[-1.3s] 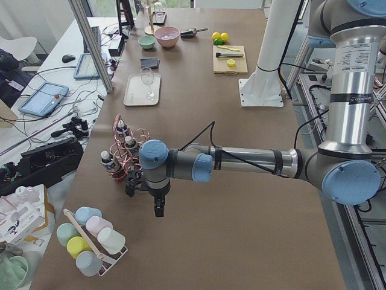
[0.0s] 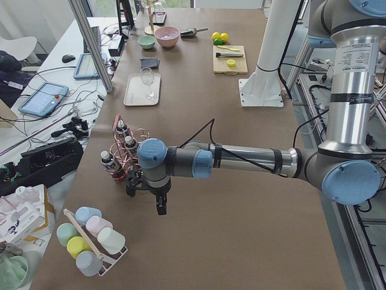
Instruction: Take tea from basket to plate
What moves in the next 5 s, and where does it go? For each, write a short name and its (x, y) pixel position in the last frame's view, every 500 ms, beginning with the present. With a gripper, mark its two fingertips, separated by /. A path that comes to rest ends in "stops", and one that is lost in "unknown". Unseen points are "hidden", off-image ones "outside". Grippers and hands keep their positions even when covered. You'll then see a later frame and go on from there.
robot's left gripper: (164, 211)/(163, 189) (163, 211)/(163, 189) (155, 204)/(153, 183) (146, 180)/(135, 162) (132, 157)/(113, 145) (120, 145)/(100, 137) (125, 137)/(106, 132) (121, 132)/(102, 128) (122, 130)/(104, 127) (121, 130)/(107, 128) (118, 128)/(112, 127)
robot's right gripper: outside outside (191, 0)/outside (192, 1)/outside (192, 3)/outside (193, 4)/(190, 0) (194, 5)/(191, 1) stops

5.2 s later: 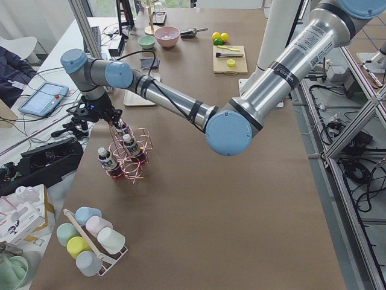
copper wire basket: (129, 152) (139, 139) (150, 126) (166, 119) (170, 103) (174, 98) (178, 93) (182, 88) (185, 86) (187, 84) (189, 82)
white-capped tea bottle: (125, 134) (133, 119) (142, 106) (156, 100) (160, 87) (164, 82) (169, 77) (173, 73) (174, 72) (176, 71) (178, 70)
white-capped tea bottle: (110, 163) (120, 150) (131, 138) (146, 131) (155, 116) (160, 109) (166, 103) (171, 97) (175, 95) (178, 93) (181, 91)
white-capped tea bottle: (134, 149) (145, 136) (156, 124) (171, 117) (177, 100) (181, 95) (185, 90) (189, 84) (191, 82) (193, 80) (194, 78)
robot's left gripper: (117, 126)/(112, 125) (118, 115)/(114, 114) (139, 95)/(134, 94) (152, 83)/(147, 82) (161, 73)/(156, 73) (165, 65)/(160, 64) (174, 59)/(170, 59) (179, 54)/(175, 54) (181, 54)/(177, 54) (184, 56)/(180, 56) (185, 53)/(181, 53)

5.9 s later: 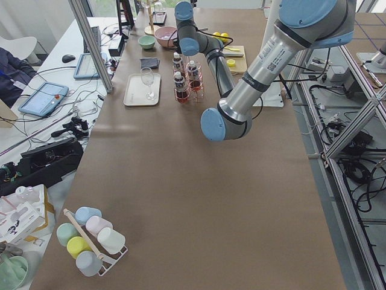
robot's right gripper: (195, 7)/(192, 3) (195, 7)/(192, 3) (195, 7)/(192, 3) (195, 6)/(192, 2) (191, 7)/(190, 3) (181, 15)/(183, 12) (175, 31)/(179, 27) (170, 46)/(176, 40) (171, 55)/(177, 49) (172, 61)/(178, 53) (176, 63)/(180, 57)

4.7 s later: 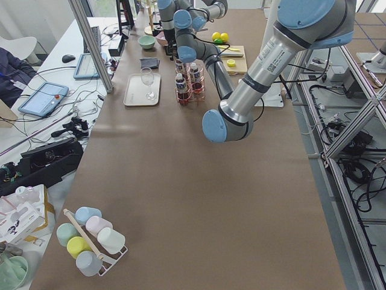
copper wire basket: (190, 81) (190, 81) (190, 81) (191, 81) (189, 81) (188, 80) (187, 79) (180, 75) (190, 76) (190, 87) (182, 99)
white-capped tea bottle: (180, 69) (180, 69) (182, 65) (184, 60) (176, 59) (166, 59) (155, 59) (150, 63) (146, 66) (146, 69) (145, 70)
white-capped tea bottle: (182, 89) (182, 89) (182, 89) (182, 89) (181, 89) (180, 89) (179, 88) (172, 84) (183, 86) (181, 98) (172, 110)
white-capped tea bottle: (195, 77) (195, 77) (196, 78) (197, 78) (195, 78) (193, 76) (191, 75) (186, 72) (196, 72) (196, 85) (189, 97)
robot's left gripper: (187, 54)/(184, 54) (187, 54)/(184, 54) (187, 55)/(183, 55) (187, 55)/(183, 55) (187, 55)/(183, 55) (187, 55)/(183, 55) (184, 53)/(180, 53) (183, 46)/(179, 46) (187, 48)/(183, 48) (189, 58)/(185, 59) (181, 71)/(176, 71)
robot's right gripper: (174, 62)/(179, 55) (176, 63)/(180, 57) (178, 62)/(180, 59) (182, 55)/(184, 52) (183, 45)/(184, 42) (167, 38)/(169, 36) (151, 47)/(152, 44) (145, 53)/(147, 50) (142, 56)/(143, 53) (141, 58)/(142, 55) (141, 60)/(142, 57)

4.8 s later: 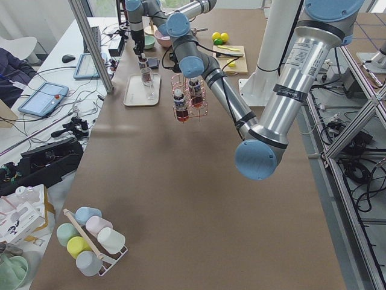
copper wire basket: (189, 94) (170, 108) (158, 121) (146, 129) (131, 131) (133, 139) (134, 147) (133, 152) (132, 153) (133, 153) (135, 153)
white-capped tea bottle: (180, 106) (159, 117) (146, 131) (132, 141) (117, 145) (117, 154) (118, 162) (118, 167) stops
white-capped tea bottle: (195, 92) (177, 105) (165, 117) (152, 125) (138, 130) (140, 138) (141, 146) (140, 151) stops
robot's left gripper: (187, 66)/(182, 66) (169, 78)/(165, 78) (152, 95)/(147, 94) (135, 100)/(130, 100) (120, 111)/(115, 110) (115, 121)/(110, 120) (115, 127)/(110, 126) (115, 128)/(110, 127) (116, 132)/(112, 131) stops
robot's right gripper: (141, 60)/(142, 57) (140, 61)/(143, 56) (141, 59)/(145, 51) (159, 49)/(161, 42) (180, 29)/(180, 23) (194, 12)/(193, 7) (200, 2)/outside stops

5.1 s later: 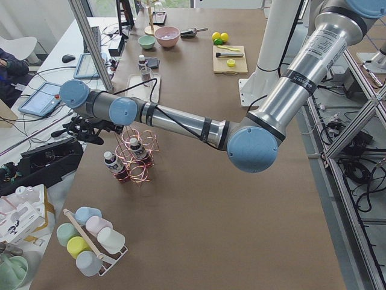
robot's left gripper: (118, 133)/(111, 131) (125, 128)/(105, 124) (130, 119)/(110, 112) (133, 139)/(116, 125) (146, 174)/(134, 155) (177, 215)/(171, 191) (202, 244)/(197, 219) (194, 232)/(190, 209) (189, 220)/(186, 198) stops

